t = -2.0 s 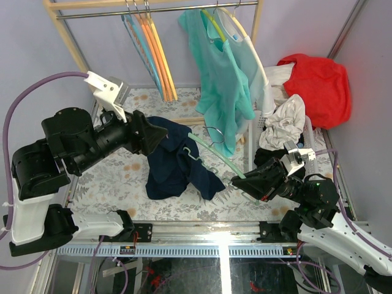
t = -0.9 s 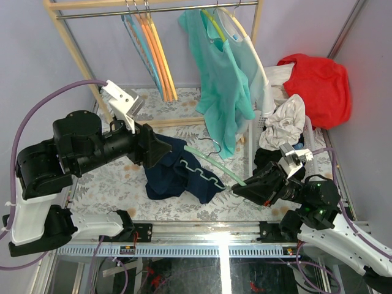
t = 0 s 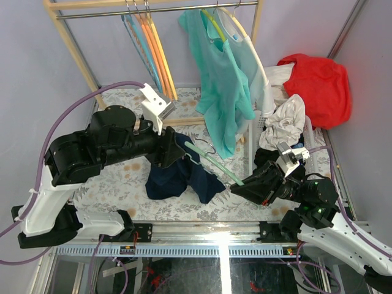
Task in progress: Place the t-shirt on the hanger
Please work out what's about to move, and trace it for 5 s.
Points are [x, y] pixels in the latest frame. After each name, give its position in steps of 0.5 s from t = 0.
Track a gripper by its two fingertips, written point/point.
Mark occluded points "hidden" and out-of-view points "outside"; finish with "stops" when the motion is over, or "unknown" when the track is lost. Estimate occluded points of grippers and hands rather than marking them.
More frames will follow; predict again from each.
navy t-shirt: [181, 170] [180, 167] [180, 165] [176, 160] [170, 153] [172, 151] [176, 150] [176, 152] [175, 156] [175, 160] [176, 166]
mint green hanger: [214, 168] [215, 165] [214, 162] [207, 156] [198, 147] [199, 148] [206, 149] [207, 152] [205, 156] [206, 161] [206, 167]
robot's left gripper: [177, 141]/[186, 149] [182, 136]/[185, 137] [188, 136]/[189, 137] [197, 140]/[198, 141] [203, 144]/[206, 147] [192, 139]/[198, 146] [175, 128]/[183, 135] [162, 119]/[181, 130] [159, 120]/[180, 135] [176, 139]/[192, 160] [175, 142]/[189, 163]
robot's right gripper: [231, 188]/[230, 186] [230, 187]/[229, 185] [229, 185]/[228, 182] [229, 181]/[228, 179] [221, 174]/[221, 172] [228, 176]/[227, 173] [236, 180]/[235, 177] [236, 180]/[235, 178] [235, 186]/[235, 184] [238, 194]/[237, 192] [238, 197]/[237, 194]

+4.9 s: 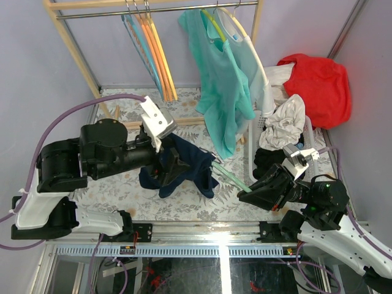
navy t-shirt: [176, 165] [177, 173] [178, 179] [179, 184] [179, 186] [174, 194] [166, 207] [171, 202] [172, 191] [171, 184] [171, 184]
mint green hanger: [206, 165] [206, 174] [206, 180] [204, 185] [204, 188] [202, 193] [199, 197] [201, 180] [200, 161] [198, 151] [196, 150]
robot's left gripper: [177, 142]/[191, 163] [169, 139]/[181, 163] [186, 141]/[197, 166] [191, 154]/[199, 180] [188, 158]/[195, 184] [194, 167]/[199, 183] [195, 184]/[195, 186] [198, 160]/[198, 162] [187, 147]/[188, 148] [185, 138]/[186, 140] [179, 139]/[179, 140]
robot's right gripper: [238, 196]/[237, 194] [242, 202]/[241, 200] [243, 206]/[242, 204] [243, 211]/[242, 209] [242, 211]/[240, 209] [241, 211]/[239, 209] [237, 203]/[236, 201] [241, 165]/[244, 159] [263, 150]/[274, 144] [237, 179]/[244, 176] [220, 176]/[220, 177]

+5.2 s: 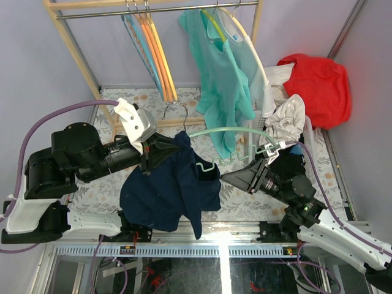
navy t-shirt: [170, 185] [172, 186] [173, 187] [174, 187] [175, 189] [180, 189] [188, 188] [197, 187] [203, 188] [202, 191] [200, 193]
mint green hanger: [195, 151] [198, 153] [200, 154] [201, 154] [199, 158] [197, 159] [199, 160] [205, 161] [209, 163] [209, 169] [208, 169]
robot's left gripper: [181, 140]/[181, 142] [184, 142]/[185, 143] [186, 143]/[187, 144] [188, 143]/[189, 145] [184, 147]/[185, 148] [181, 149]/[182, 151] [186, 150]/[187, 152] [190, 151]/[191, 153] [194, 157]/[194, 159] [194, 167]/[195, 168] [192, 170]/[192, 171]
robot's right gripper: [222, 176]/[220, 175] [220, 174]/[218, 175] [215, 171]/[216, 172] [210, 168]/[215, 169] [220, 167]/[220, 167] [241, 166]/[241, 166] [264, 160]/[264, 160] [282, 155]/[282, 155] [281, 148]/[281, 148] [280, 157]/[280, 157] [275, 162]/[275, 162]

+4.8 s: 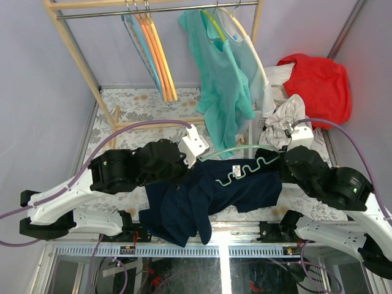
navy t-shirt: [201, 193] [198, 194] [195, 193] [195, 190] [195, 188] [201, 188] [205, 188] [207, 188] [209, 188] [212, 186] [213, 185]
mint green hanger: [208, 170] [206, 167] [201, 163] [200, 158] [201, 154] [205, 157] [208, 159] [209, 163] [209, 162] stops
robot's left gripper: [193, 168]/[194, 170] [187, 169]/[188, 170] [185, 158]/[186, 159] [183, 153]/[184, 154] [183, 149]/[184, 150] [186, 148]/[187, 149] [190, 156]/[191, 158] [191, 162]/[192, 163] stops
robot's right gripper: [277, 162]/[277, 162] [267, 168]/[267, 168] [260, 175]/[260, 175] [257, 177]/[257, 177] [258, 176]/[258, 176] [273, 165]/[273, 165] [278, 150]/[278, 150] [280, 145]/[280, 145] [287, 152]/[287, 152] [285, 141]/[285, 141] [284, 138]/[284, 138]

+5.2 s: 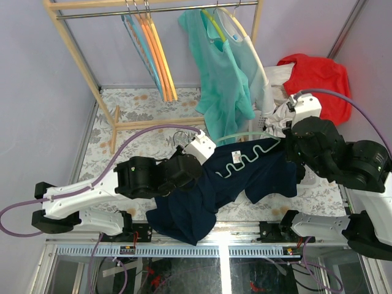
navy t-shirt: [214, 185] [214, 186] [214, 184] [212, 179] [208, 174] [203, 169] [206, 170] [209, 171] [209, 171] [211, 172] [213, 173]
mint green hanger: [213, 162] [213, 159] [211, 154] [207, 144] [206, 135] [203, 126] [204, 119] [204, 121] [200, 131] [199, 139] [202, 144]
robot's left gripper: [188, 160]/[188, 161] [187, 157]/[188, 158] [183, 151]/[184, 151] [180, 145]/[181, 145] [180, 136]/[181, 137] [178, 125]/[179, 126] [177, 114]/[178, 114] [180, 121]/[181, 121] [179, 138]/[180, 138] [176, 138]/[176, 139] [182, 143]/[182, 144]
robot's right gripper: [284, 140]/[284, 140] [288, 144]/[288, 144] [287, 146]/[287, 146] [284, 147]/[284, 147] [283, 149]/[283, 149] [275, 151]/[275, 151] [262, 163]/[262, 163] [272, 151]/[272, 151] [267, 134]/[267, 134] [273, 137]/[273, 137] [276, 128]/[276, 128]

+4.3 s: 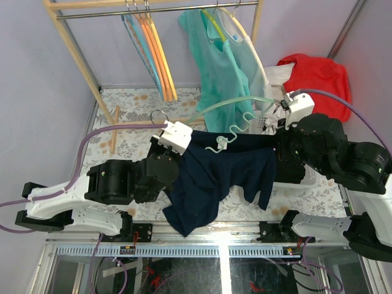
navy t-shirt: [209, 171] [212, 172] [215, 173] [215, 173] [215, 173] [216, 174] [217, 174] [216, 173] [213, 170] [211, 167] [212, 165]
mint green hanger: [198, 137] [201, 142] [204, 147] [203, 150] [202, 151] [203, 152] [203, 148] [201, 141] [199, 134] [198, 128] [198, 124]
robot's left gripper: [175, 138]/[176, 138] [179, 141]/[180, 141] [181, 146]/[182, 147] [176, 146]/[176, 146] [177, 150]/[178, 150] [179, 150]/[180, 151] [180, 147]/[181, 147] [176, 138]/[177, 139] [173, 129]/[174, 129] [173, 125]/[174, 125] [174, 118]/[174, 118]
robot's right gripper: [270, 137]/[270, 137] [276, 130]/[276, 130] [276, 130]/[276, 130] [275, 139]/[275, 139] [275, 132]/[275, 132] [279, 131]/[279, 131] [285, 136]/[285, 136] [283, 139]/[283, 139] [281, 140]/[281, 140] [280, 142]/[280, 142] [276, 147]/[276, 147]

